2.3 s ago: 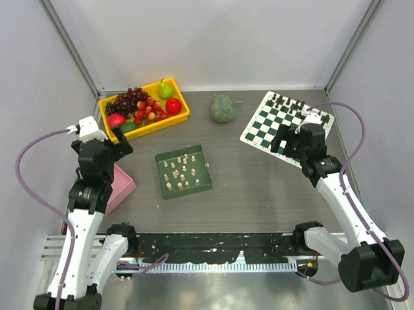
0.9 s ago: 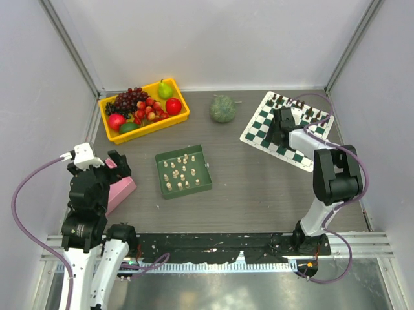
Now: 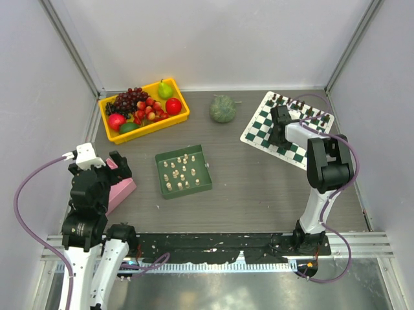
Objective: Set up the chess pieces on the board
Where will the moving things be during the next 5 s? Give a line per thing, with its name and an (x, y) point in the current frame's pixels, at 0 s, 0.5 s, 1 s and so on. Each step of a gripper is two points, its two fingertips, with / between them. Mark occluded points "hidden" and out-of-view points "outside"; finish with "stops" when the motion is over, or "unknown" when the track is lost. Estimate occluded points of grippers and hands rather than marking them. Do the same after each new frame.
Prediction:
green and white chessboard: (289, 129) (288, 130) (281, 139) (272, 148) (268, 153) stops
robot's right gripper: (275, 145)/(285, 148) (273, 146)/(286, 150) (265, 155)/(279, 159) (252, 167)/(266, 170) (246, 172)/(261, 174) (244, 171)/(260, 173) (207, 150)/(220, 147) (182, 163)/(191, 158) (178, 165)/(187, 160) (180, 169)/(188, 164) (178, 168)/(185, 164)

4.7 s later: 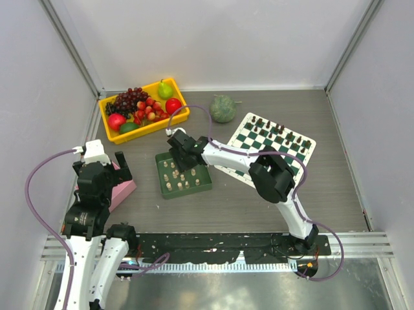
robot's right gripper: (180, 169)/(188, 166) (180, 169)/(186, 165) (181, 168)/(185, 166) (182, 168)/(184, 167) (182, 160)/(184, 159) (210, 147)/(212, 147) (226, 152)/(229, 152) stops

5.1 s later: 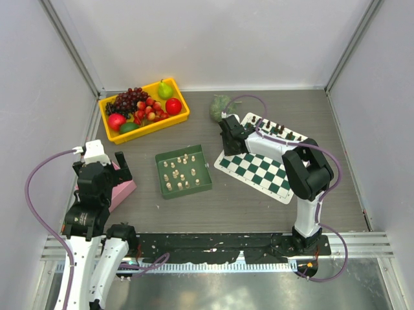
robot's left gripper: (98, 169)/(124, 163) (98, 169)/(124, 163) (98, 169)/(124, 163) (102, 169)/(129, 164) (111, 177)/(136, 172) (116, 178)/(140, 174) stops
robot's right gripper: (227, 153)/(230, 153) (227, 154)/(230, 153) (226, 154)/(231, 154) (218, 140)/(229, 139) (183, 154)/(193, 151) (175, 163)/(182, 161) (172, 170)/(179, 168) (173, 170)/(180, 168) (174, 172)/(181, 170) (177, 170)/(180, 169) (178, 170)/(181, 169)

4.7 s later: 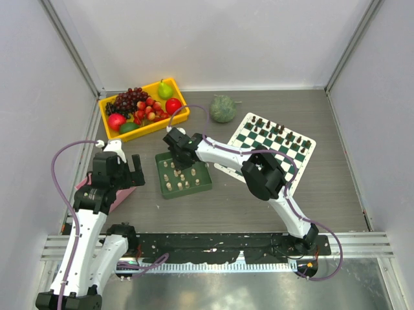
light wooden pawn: (176, 174) (177, 173) (177, 172) (177, 171) hidden hidden hidden hidden hidden (237, 159) (237, 159)
robot's right gripper: (178, 170)/(180, 169) (179, 170)/(181, 169) (181, 168)/(183, 167) (182, 168)/(184, 167) (190, 158)/(193, 157) (237, 155)/(240, 155) (238, 159)/(241, 159) (237, 158)/(240, 157) (234, 158)/(241, 157) (231, 145)/(242, 145) (187, 152)/(194, 150)

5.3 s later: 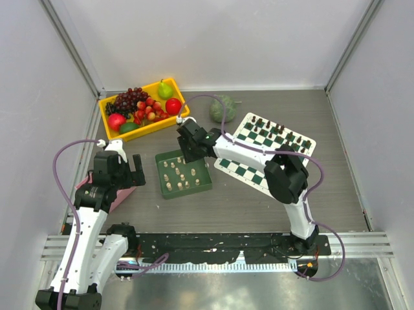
robot's right gripper: (186, 159)/(192, 157) (188, 158)/(193, 156) (190, 158)/(195, 156) (190, 158)/(195, 156) (190, 158)/(196, 156) (190, 157)/(195, 155) (186, 157)/(198, 152) (177, 153)/(196, 147) (183, 152)/(197, 148) (189, 158)/(197, 155) (190, 158)/(197, 156)

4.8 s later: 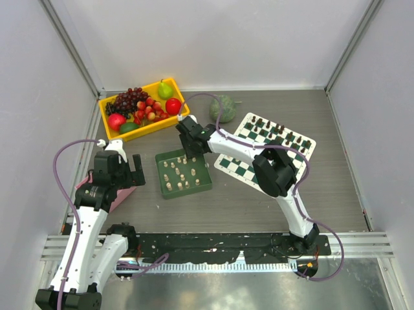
robot's right gripper: (189, 156)/(196, 154) (191, 158)/(196, 156) (193, 158)/(196, 157) (193, 158)/(195, 157) (209, 144)/(211, 144) (243, 161)/(246, 161) (245, 161)/(247, 161) (245, 162)/(247, 162) (245, 162)/(247, 162) (245, 162)/(247, 162) (242, 161)/(252, 161)

